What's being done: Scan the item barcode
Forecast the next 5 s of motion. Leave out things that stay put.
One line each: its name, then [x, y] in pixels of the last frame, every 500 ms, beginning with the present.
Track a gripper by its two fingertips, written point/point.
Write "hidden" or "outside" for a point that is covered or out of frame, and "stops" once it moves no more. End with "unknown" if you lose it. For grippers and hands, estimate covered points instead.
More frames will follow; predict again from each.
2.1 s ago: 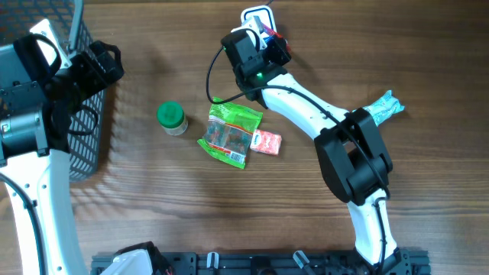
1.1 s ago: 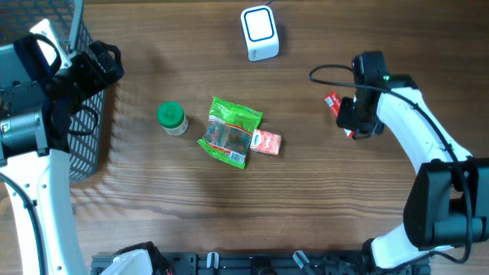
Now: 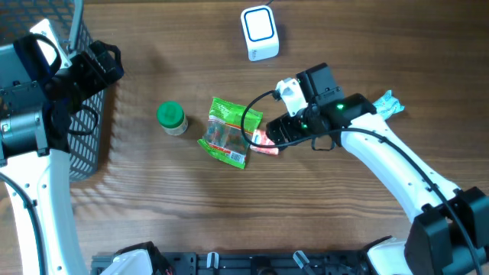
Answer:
small pink tissue pack: [266, 142] [265, 142] [276, 140] [286, 138] [301, 128] [333, 115] [319, 17] [267, 11] hidden [340, 76] [347, 127]
robot's right gripper: [268, 135]/[297, 117] [267, 142]/[281, 133] [279, 146]/[280, 146] [295, 141]/[295, 142] [295, 130]/[295, 130] [346, 112]/[347, 112] [332, 25]/[333, 25] [273, 21]/[274, 20] [278, 31]/[280, 30] [358, 81]/[360, 81] [351, 125]/[355, 125]

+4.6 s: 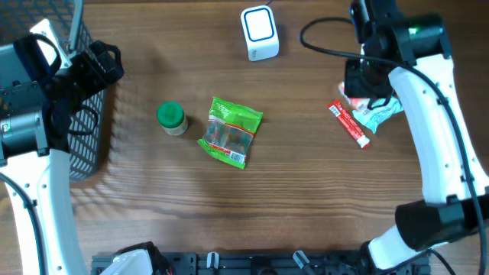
small pink tissue pack: [354, 95] [345, 135] [343, 143] stops
green snack bag: [230, 132] [230, 132] [230, 132] [230, 132] [237, 134] [252, 139] [253, 139] [253, 139] [254, 139] [252, 140] [250, 141]
robot's left gripper: [80, 73]/[117, 52] [80, 73]/[117, 52] [80, 73]/[117, 52] [80, 73]/[117, 52] [80, 73]/[117, 51] [80, 73]/[117, 52] [80, 73]/[117, 52] [129, 105]/[161, 86] [218, 131]/[218, 131] [229, 136]/[231, 135] [230, 140]/[231, 140]
robot's right gripper: [364, 91]/[366, 91] [341, 128]/[360, 129] [279, 96]/[310, 92] [236, 106]/[260, 93] [264, 127]/[265, 127] [265, 137]/[285, 134] [259, 134]/[282, 128] [263, 139]/[286, 133] [261, 137]/[286, 133] [260, 137]/[283, 134] [251, 144]/[264, 142]

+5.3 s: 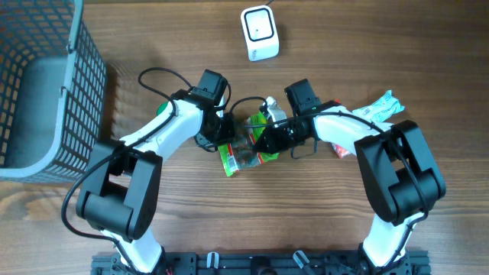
green snack bag: [249, 143] [264, 143] [266, 144] [264, 144] [286, 119] [307, 94] [310, 26] [270, 18] [299, 47] [360, 94] [363, 122]
robot's left gripper: [230, 140]/[230, 140] [175, 88]/[177, 88] [151, 96]/[154, 95] [120, 106]/[159, 87] stops
robot's right gripper: [256, 149]/[256, 148] [270, 151]/[270, 151] [271, 148]/[271, 148] [269, 149]/[269, 149] [261, 151]/[261, 151] [293, 137]/[294, 137] [306, 26]/[307, 26] [256, 13]/[257, 12] [295, 43]/[296, 43] [364, 96]/[365, 96] [352, 125]/[385, 134]

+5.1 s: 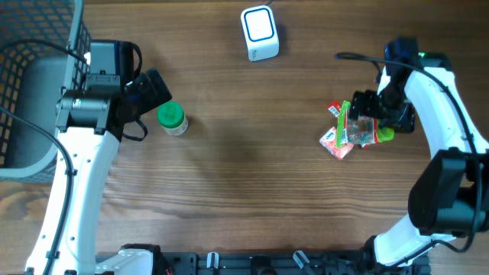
small jar with green lid: [173, 118] [173, 118] [173, 118] hidden hidden hidden hidden [193, 134] [199, 141] [204, 148] [207, 155]
robot's left gripper: [120, 106]/[159, 87] [122, 105]/[161, 86] [151, 123]/[180, 106] [161, 128]/[184, 116] [208, 141]/[237, 135] [153, 113]/[186, 94] [164, 99]/[169, 96] [192, 123]/[195, 122] [214, 115]/[215, 114] [184, 124]/[184, 124] [220, 132]/[220, 132]
robot's right gripper: [353, 120]/[389, 129] [332, 101]/[368, 107] [330, 100]/[366, 106] [330, 100]/[366, 106] [330, 100]/[366, 106] [330, 100]/[365, 106] [330, 100]/[365, 106] [330, 100]/[366, 106] [301, 108]/[329, 105] [260, 112]/[290, 103] [278, 107]/[312, 102]

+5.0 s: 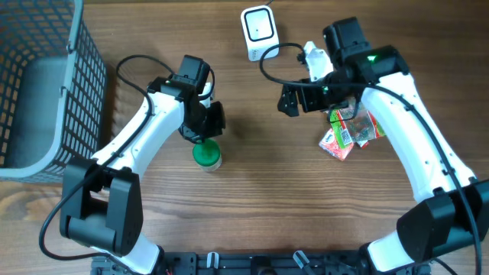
small jar with green lid: [207, 155] [207, 155] [211, 161] [215, 166] [218, 168] [250, 145] [263, 136] [264, 135] [264, 135] [265, 136] hidden
robot's left gripper: [220, 132]/[220, 132] [194, 138]/[194, 138] [223, 133]/[224, 133] [135, 119]/[165, 95] stops
robot's right gripper: [280, 107]/[313, 103] [283, 109]/[316, 105] [274, 116]/[305, 108] [211, 165]/[235, 139] [207, 174]/[223, 153] [233, 148]/[253, 137] [246, 124]/[282, 117] [250, 133]/[280, 127] [251, 142]/[279, 136] [253, 139]/[275, 134] [244, 102]/[270, 97]

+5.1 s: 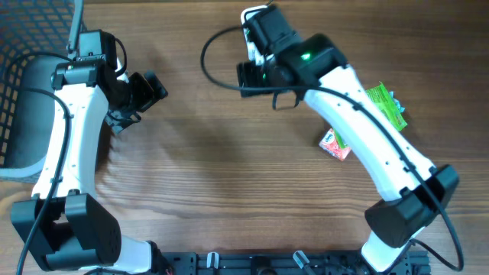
small jar with green lid: hidden hidden hidden hidden hidden [388, 131] [395, 144] [393, 152] stops
robot's right gripper: [243, 81]/[270, 77] outside/[266, 1] outside [268, 3]/[294, 6] [349, 99]/[376, 104] [384, 128]/[409, 139] [382, 138]/[405, 149] [382, 131]/[419, 149] [397, 86]/[436, 102] [406, 55]/[445, 71] [443, 31]/outside

